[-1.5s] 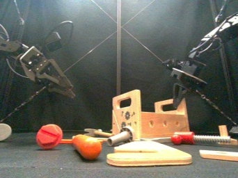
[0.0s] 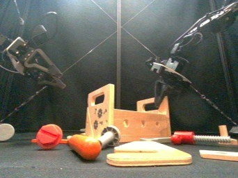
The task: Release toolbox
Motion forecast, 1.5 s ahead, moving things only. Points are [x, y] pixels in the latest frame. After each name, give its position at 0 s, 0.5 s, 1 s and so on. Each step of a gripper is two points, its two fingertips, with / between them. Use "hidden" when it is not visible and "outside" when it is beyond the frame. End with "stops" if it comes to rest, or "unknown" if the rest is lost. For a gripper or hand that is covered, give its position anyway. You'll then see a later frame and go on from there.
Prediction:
gray round piece: [6, 132] [1, 131] stops
robot's right gripper: [157, 101]/[161, 103] [155, 102]/[159, 104] [153, 103]/[163, 106] [150, 95]/[160, 99]

